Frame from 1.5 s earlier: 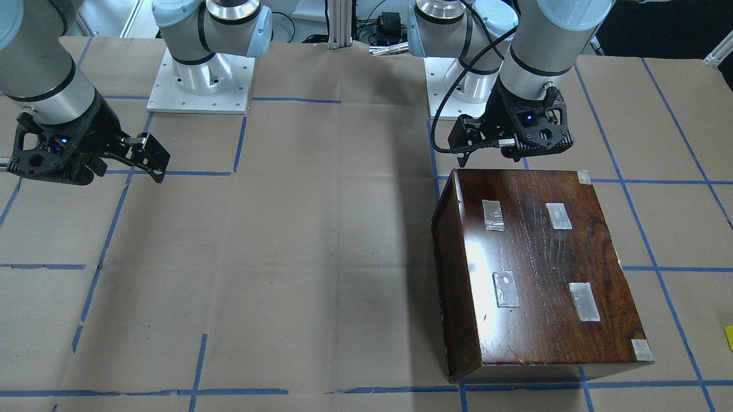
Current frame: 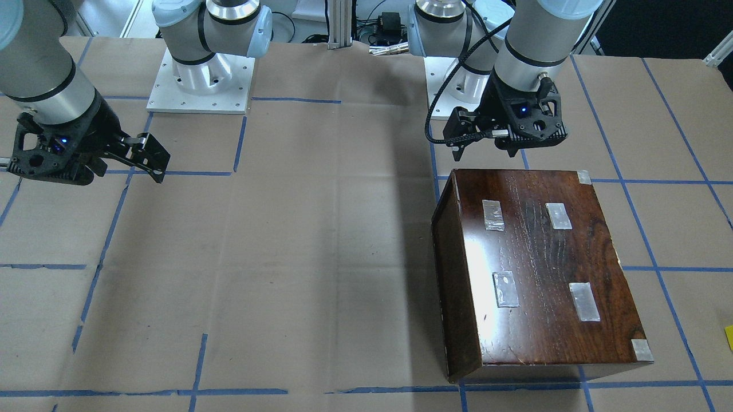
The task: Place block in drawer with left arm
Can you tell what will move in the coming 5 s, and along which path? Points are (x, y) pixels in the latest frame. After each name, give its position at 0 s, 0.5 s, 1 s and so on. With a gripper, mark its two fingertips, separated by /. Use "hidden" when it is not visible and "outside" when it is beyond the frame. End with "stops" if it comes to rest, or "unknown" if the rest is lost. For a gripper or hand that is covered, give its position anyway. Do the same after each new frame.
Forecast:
robot's left gripper: (506, 154)/(457, 157) (508, 154)/(457, 153) (522, 156)/(470, 154) (598, 166)/(550, 171) (677, 174)/(642, 188) (725, 220)/(686, 228) (709, 243)/(674, 248) (677, 265)/(649, 268) (644, 277)/(619, 278) (637, 279)/(612, 280) (638, 279)/(613, 278)

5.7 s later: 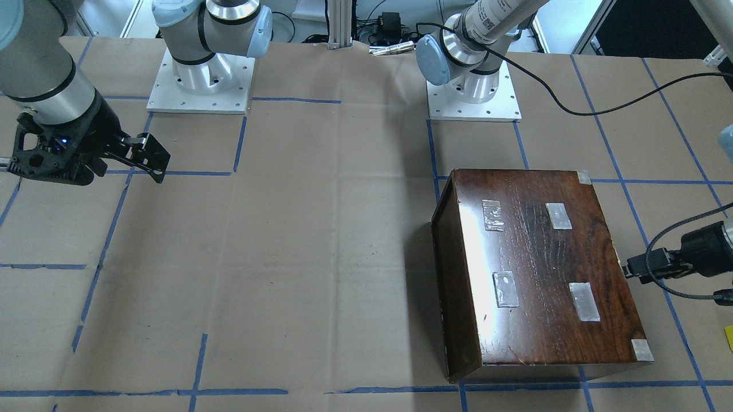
light wooden drawer: hidden hidden (577, 270) (590, 270) (604, 270) (613, 270) (620, 270) (627, 270) (630, 271) stops
robot's left gripper: (636, 280)/(611, 277) (636, 275)/(609, 273) (652, 266)/(623, 265) (667, 259)/(638, 260) (683, 255)/(654, 257) (694, 252)/(664, 254) (701, 249)/(672, 251) (708, 248)/(678, 250) (717, 249)/(686, 251) outside/(732, 269) outside

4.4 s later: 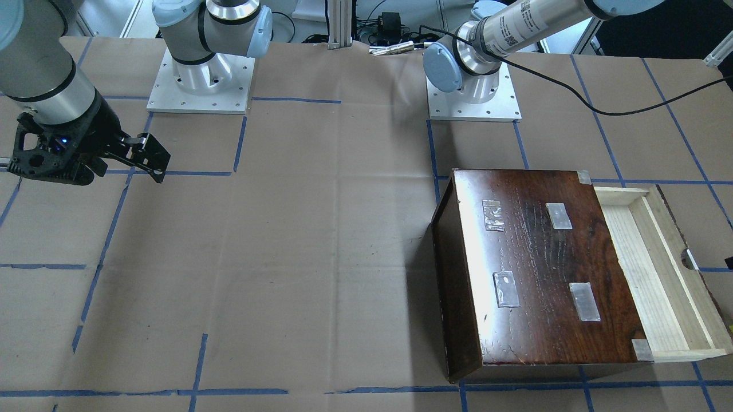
yellow block: (732, 336) (732, 336) (732, 336) hidden hidden hidden hidden (669, 246) (662, 250) (648, 258) (642, 261)
robot's left gripper: outside/(725, 264) outside outside outside/(731, 340) outside/(732, 341) outside outside (704, 242)/(679, 236) (650, 254)/(627, 250) (643, 263)/(621, 260) (642, 268)/(619, 266)

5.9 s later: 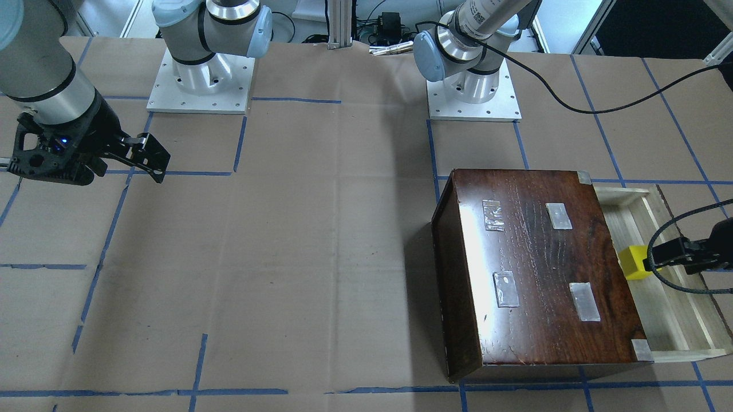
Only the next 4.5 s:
robot's left gripper: (678, 269)/(643, 266) (693, 244)/(645, 240) (601, 194)/(550, 194) (521, 171)/(469, 167) (511, 173)/(459, 168) stops

